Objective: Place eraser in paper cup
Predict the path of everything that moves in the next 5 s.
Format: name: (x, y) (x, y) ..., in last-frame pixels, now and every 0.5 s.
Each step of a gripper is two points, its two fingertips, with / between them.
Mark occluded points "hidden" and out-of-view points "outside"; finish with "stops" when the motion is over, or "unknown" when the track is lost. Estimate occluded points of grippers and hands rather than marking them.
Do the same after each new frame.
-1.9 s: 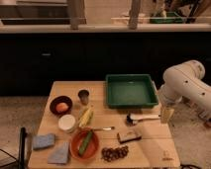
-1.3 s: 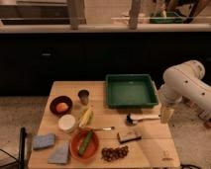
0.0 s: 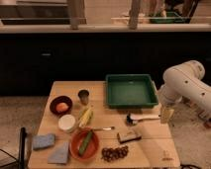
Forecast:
robot's right gripper: (163, 124)/(156, 98) (163, 124)/(156, 98) (163, 124)/(156, 98) (163, 124)/(156, 98) (163, 124)/(156, 98) (163, 124)/(156, 98) (160, 129)/(152, 105) (155, 133)/(147, 108) (150, 137)/(141, 112) (146, 139)/(137, 115) (143, 142)/(133, 117)

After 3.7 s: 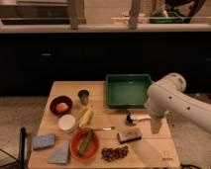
robot's right gripper: (154, 134)/(145, 109) (148, 138)/(139, 113) (145, 140)/(136, 115) (141, 142)/(132, 117) (139, 144)/(130, 119) (137, 145)/(129, 120) (135, 144)/(128, 120) stops

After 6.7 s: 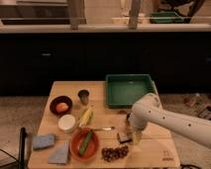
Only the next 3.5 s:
rectangular whiteboard eraser: (129, 136) (129, 136) (129, 136) (129, 137) (130, 136) (131, 133) (132, 128) (132, 125)
robot's right gripper: (134, 145)/(129, 123) (134, 145)/(129, 123) (134, 146)/(128, 123) (132, 147)/(125, 126) (130, 143)/(127, 134) (130, 135)/(129, 133) (130, 129)/(130, 127) (131, 124)/(130, 123)

